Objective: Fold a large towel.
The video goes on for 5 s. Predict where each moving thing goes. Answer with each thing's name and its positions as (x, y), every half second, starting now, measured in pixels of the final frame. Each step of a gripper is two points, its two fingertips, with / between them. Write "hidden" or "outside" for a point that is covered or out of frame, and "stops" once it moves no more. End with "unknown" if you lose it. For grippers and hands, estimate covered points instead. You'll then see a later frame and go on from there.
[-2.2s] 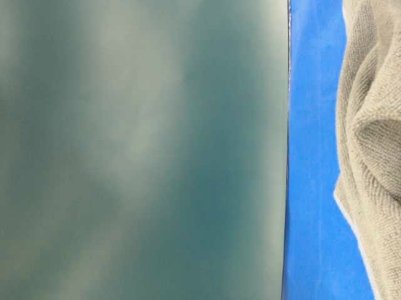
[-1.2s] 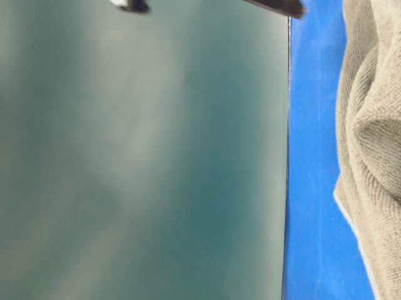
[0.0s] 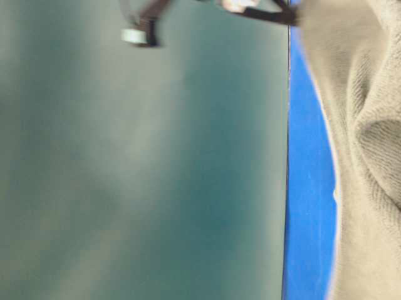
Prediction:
large beige towel: (362, 137) (279, 150) (245, 113) (208, 124) (193, 142) (200, 150) (202, 150) (248, 151) (292, 149) (325, 147) (346, 149)
right gripper: (300, 22)/(301, 16) (138, 12)/(141, 9) (78, 1)/(82, 0) outside outside outside outside (122, 2)/(125, 1) outside outside outside
left gripper: outside outside (66, 258)/(72, 260) (31, 261)/(38, 264) outside outside outside (125, 273)/(128, 277) outside outside outside

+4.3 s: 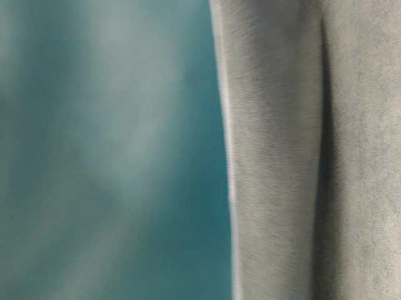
large beige towel: (316, 147) (337, 148) (358, 150) (366, 150) (366, 150) (366, 150) (364, 151) (337, 149) (296, 146) (223, 184) (215, 89)
right gripper: outside outside outside outside outside outside outside outside outside (105, 72)/(109, 68) (86, 108)/(89, 104)

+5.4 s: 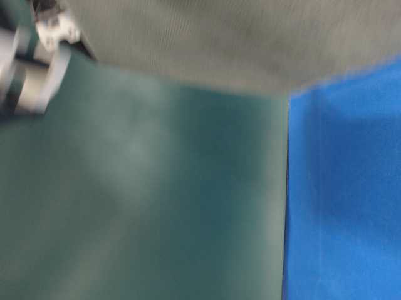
large beige towel: (238, 34) (210, 14) (335, 118) (338, 128) (352, 128) (352, 128) (352, 128) (352, 128) (351, 128) (336, 128) (317, 130)
right gripper: (96, 61)/(100, 58) outside (210, 144)/(214, 138) (207, 162)/(212, 158) (184, 152)/(188, 148) (218, 100)/(222, 95) (253, 47)/(256, 42) (288, 65)/(291, 58) (305, 76)/(308, 69) (273, 74)/(276, 69) (222, 71)/(226, 67)
left gripper: outside outside outside outside outside outside (231, 216)/(236, 219) (276, 201)/(281, 206) (299, 195)/(303, 200) (269, 204)/(273, 208) (221, 215)/(226, 219)

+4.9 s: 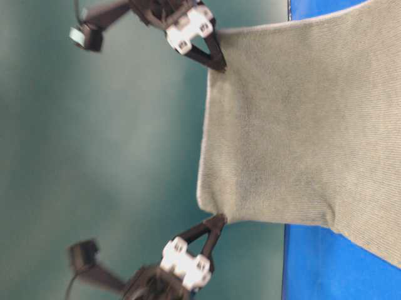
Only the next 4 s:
large beige towel: (310, 128) (346, 138) (374, 143) (377, 135) stops
right gripper: (222, 71)/(226, 67) outside outside (390, 5)/(392, 1) outside outside outside outside outside

